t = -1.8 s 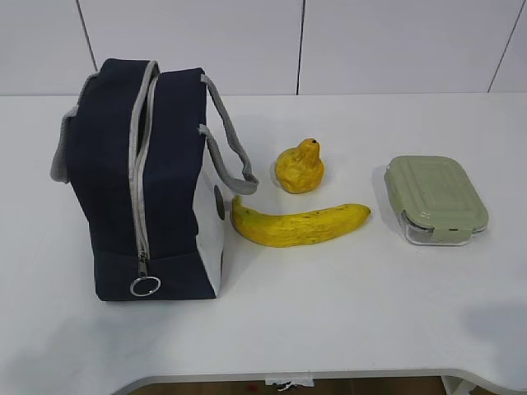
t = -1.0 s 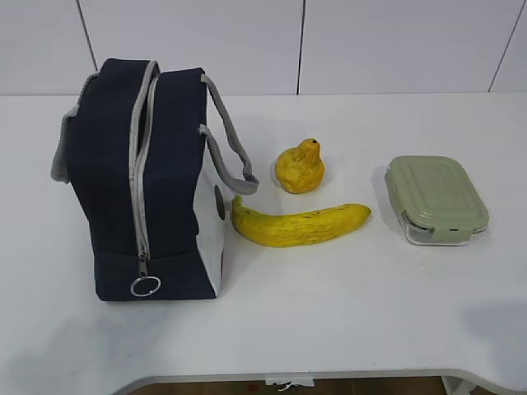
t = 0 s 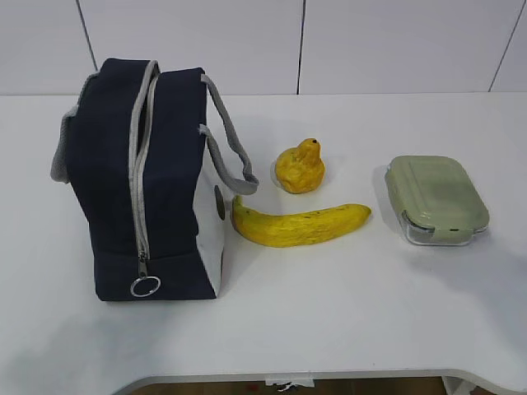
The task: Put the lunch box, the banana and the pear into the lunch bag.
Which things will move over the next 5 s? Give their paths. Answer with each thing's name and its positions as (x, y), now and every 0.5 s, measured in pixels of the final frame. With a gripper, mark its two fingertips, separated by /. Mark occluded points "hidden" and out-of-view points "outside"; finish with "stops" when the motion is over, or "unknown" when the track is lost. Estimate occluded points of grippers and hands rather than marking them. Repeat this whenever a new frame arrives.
robot's right gripper: outside (521, 186)/outside outside outside outside (514, 173)/outside (496, 170)/(510, 194) (463, 174)/(478, 195) (444, 183)/(458, 204) (446, 183)/(455, 198) (446, 182)/(455, 197)

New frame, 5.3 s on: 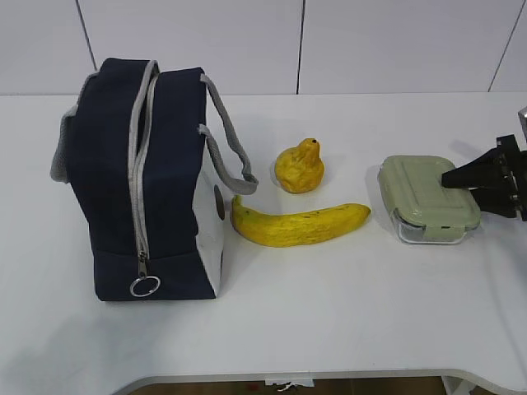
navy lunch bag: (147, 183) (147, 183) (147, 183) (147, 183) (147, 183) (147, 183) (146, 184) (146, 184) (145, 177) (136, 181) (130, 191)
green-lidded lunch box: (429, 199) (437, 197) (446, 151) (402, 103) (328, 62) (249, 42) (182, 53) (162, 93) (181, 123) (145, 143) (141, 181)
robot's left gripper: outside outside outside outside outside (50, 120)/(73, 100) (94, 119)/(113, 98) (106, 124)/(106, 124) (96, 116)/(96, 116) (103, 118)/(103, 118) (90, 132)/(90, 132)
robot's right gripper: (446, 183)/(455, 199) (454, 179)/(465, 198) (473, 129)/(485, 150) (424, 85)/(436, 109) (347, 26)/(358, 54) (271, 5)/(287, 34) (208, 25)/(227, 54) (171, 67)/(192, 94) (205, 106)/(226, 124) (151, 125)/(175, 143) (153, 167)/(174, 184)

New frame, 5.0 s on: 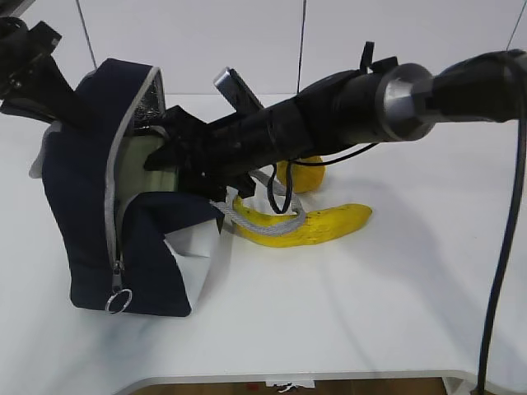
green-lidded lunch box: (142, 179) (140, 201) (139, 207) stops
robot's left gripper: (93, 129)/(93, 129) (86, 136)/(86, 136) (85, 137)/(85, 137) (85, 137)/(85, 137) (79, 141)/(79, 141) (66, 149)/(66, 149) (65, 149)/(65, 149) stops
robot's right gripper: (152, 164)/(173, 181) (152, 181)/(178, 200) (148, 162)/(183, 182) (162, 145)/(198, 146) (226, 118)/(259, 106) (312, 168)/(337, 141) (333, 166)/(351, 135) (353, 201)/(351, 165) (346, 212)/(340, 176) (333, 228)/(327, 194) (332, 238)/(326, 204)

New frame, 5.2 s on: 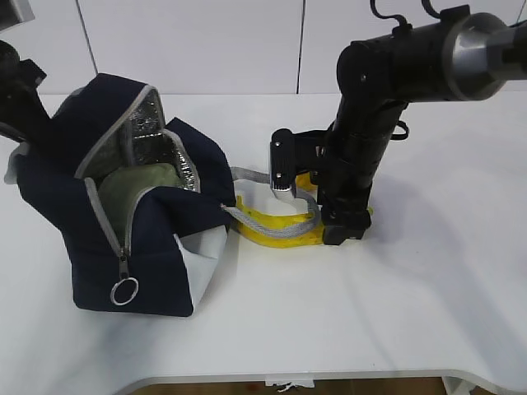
navy lunch bag: (126, 197) (126, 197) (126, 197) (126, 197) (128, 196) (130, 195) (132, 194) (136, 193) (136, 188) (136, 181) (140, 178)
yellow banana: (301, 225) (302, 226) (317, 232) (326, 222) (312, 177) (288, 120) (264, 63) (173, 81) (146, 115) (151, 128) (147, 139)
yellow pear: (300, 167) (300, 167) (301, 167) (303, 161) (307, 160) (313, 162) (319, 164) stops
robot's left gripper: (61, 151)/(61, 151) (61, 152)/(61, 152) (61, 152)/(61, 152) (61, 152)/(61, 152) (61, 152)/(61, 152) (61, 152)/(61, 152) (78, 142)/(78, 142) (97, 127)/(97, 127) (76, 117)/(76, 117) (87, 100)/(87, 100) (98, 98)/(98, 98)
robot's right gripper: (332, 238)/(326, 204) (328, 241)/(323, 207) (338, 247)/(335, 230) (334, 237)/(336, 221) (347, 200)/(357, 185) (353, 161)/(365, 146) (299, 70)/(318, 64) (142, 52)/(164, 66) (141, 119)/(162, 128) (151, 133)/(170, 139) (142, 131)/(161, 138)

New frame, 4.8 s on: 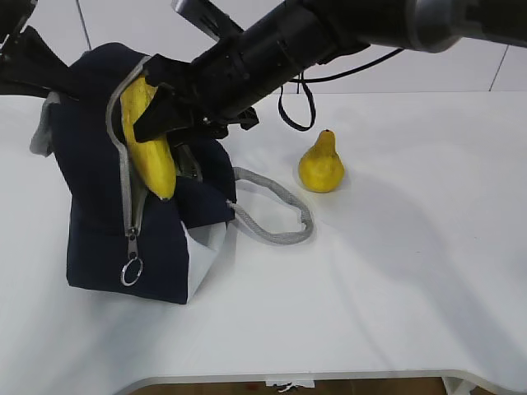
yellow banana: (147, 136) (145, 144) (126, 149) (125, 149) (125, 149) (125, 149) (124, 150) (124, 150) (119, 156) stops
yellow pear: (321, 165) (321, 165) (321, 165) (321, 165) (321, 165) (321, 165) (321, 165) (320, 154) (263, 80) (193, 112) (157, 155)
robot's left gripper: (88, 97)/(89, 97) (107, 99)/(107, 99) (108, 100)/(108, 100) (103, 106)/(104, 106) (103, 106)/(103, 106) (102, 107)/(102, 107) (101, 109)/(101, 109) (101, 110)/(101, 110) (92, 119)/(92, 119) stops
robot's right gripper: (144, 131)/(164, 138) (134, 135)/(157, 143) (152, 133)/(194, 141) (238, 99)/(281, 95) (292, 110)/(331, 106) (306, 132)/(342, 129) (307, 142)/(336, 140) (315, 135)/(330, 134) (267, 50)/(283, 54) (190, 69)/(206, 74) (156, 119)/(176, 125)

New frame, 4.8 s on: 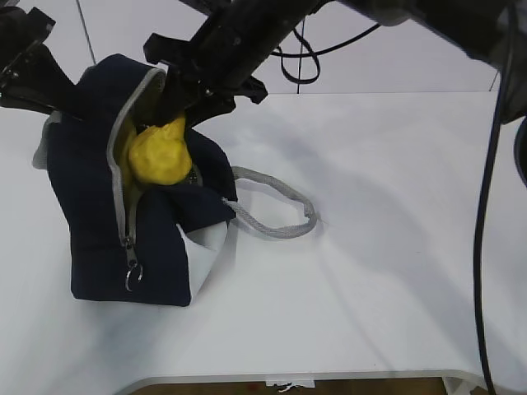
yellow pear: (161, 152) (153, 159) stops
robot's left gripper: (92, 119)/(92, 119) (92, 118)/(92, 118) (91, 119)/(91, 119) (87, 124)/(87, 124) (84, 126)/(84, 126) (81, 129)/(81, 129) (80, 130)/(80, 130) (79, 131)/(79, 131) (75, 134)/(75, 134) (72, 136)/(72, 136) (71, 137)/(71, 137)
robot's right gripper: (165, 116)/(182, 120) (144, 101)/(173, 111) (184, 106)/(214, 107) (201, 123)/(232, 124) (214, 158)/(245, 158) (196, 157)/(230, 166) (180, 149)/(213, 168) (206, 147)/(239, 161) (230, 167)/(262, 167) (213, 147)/(239, 141) (202, 164)/(227, 158)

